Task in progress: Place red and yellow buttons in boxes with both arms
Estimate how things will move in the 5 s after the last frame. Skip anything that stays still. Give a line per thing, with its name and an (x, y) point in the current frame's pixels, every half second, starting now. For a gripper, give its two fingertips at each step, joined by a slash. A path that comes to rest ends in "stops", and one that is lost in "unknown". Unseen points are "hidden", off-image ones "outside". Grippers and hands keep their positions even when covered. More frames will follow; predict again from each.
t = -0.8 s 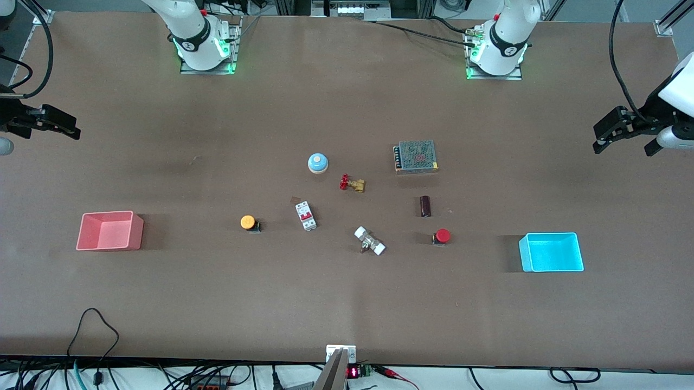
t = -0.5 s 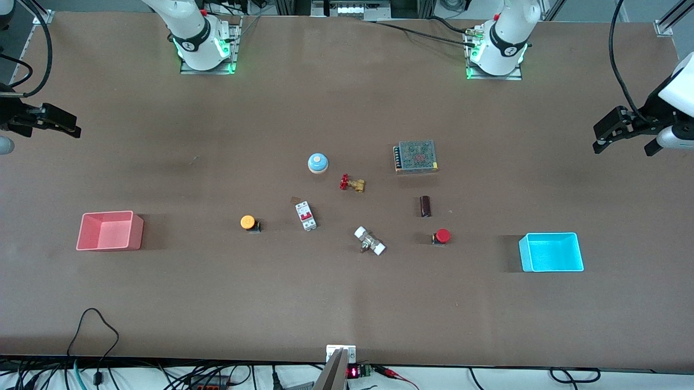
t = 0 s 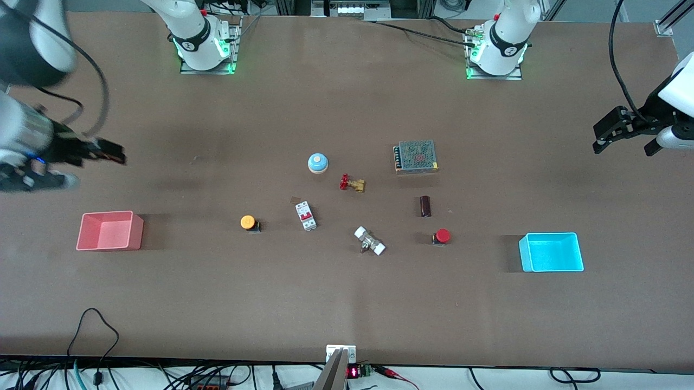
yellow button: (250, 224) (250, 224) (250, 224) (250, 224) (250, 224) (250, 224) (250, 224) (239, 227) (223, 231) (207, 235) (133, 232)
red button: (440, 237) (440, 237) (440, 237) (440, 237) (440, 237) (440, 237) (440, 237) (465, 242) (498, 247) (531, 253) (569, 252)
robot's left gripper: (596, 150)/(644, 152) (557, 165)/(600, 168) (497, 196)/(535, 197) (450, 222)/(483, 217) (430, 234)/(459, 227) (429, 237)/(457, 231) (431, 238)/(452, 233) (436, 239)/(448, 236) (462, 251)/(475, 248) (519, 254)/(533, 252) (566, 251)/(581, 250)
robot's right gripper: (81, 161)/(120, 160) (170, 213)/(204, 207) (201, 223)/(233, 217) (234, 223)/(264, 218) (236, 223)/(265, 220) (235, 224)/(264, 221) (237, 225)/(264, 223) (241, 225)/(261, 223) (245, 225)/(258, 224) (221, 237)/(235, 237) (127, 229)/(142, 230)

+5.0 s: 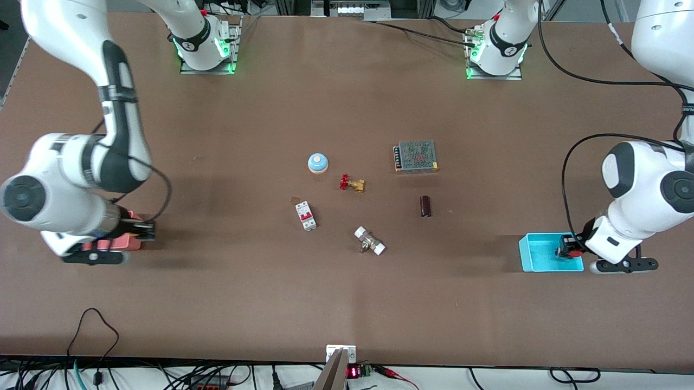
yellow button: (136, 232) (96, 228) (99, 229) (100, 229) (102, 229) (106, 229) stops
red button: (570, 252) (556, 251) (549, 250) stops
robot's left gripper: (564, 251)/(579, 250) (551, 249)/(565, 249) (543, 249)/(556, 249) (540, 254)/(570, 253) (555, 251)/(591, 251) (573, 221)/(616, 221) (578, 196)/(623, 196) (582, 175)/(629, 175) (585, 160)/(632, 159) (592, 156)/(640, 156) (597, 154)/(644, 154)
robot's right gripper: (133, 230)/(149, 231) (88, 223)/(103, 223) (97, 228)/(112, 227) (101, 227)/(115, 227) (99, 225)/(113, 225) (103, 226)/(117, 226) (105, 228)/(119, 228) (105, 229)/(125, 229) (94, 232)/(125, 232) (54, 216)/(89, 215) (65, 209)/(101, 207)

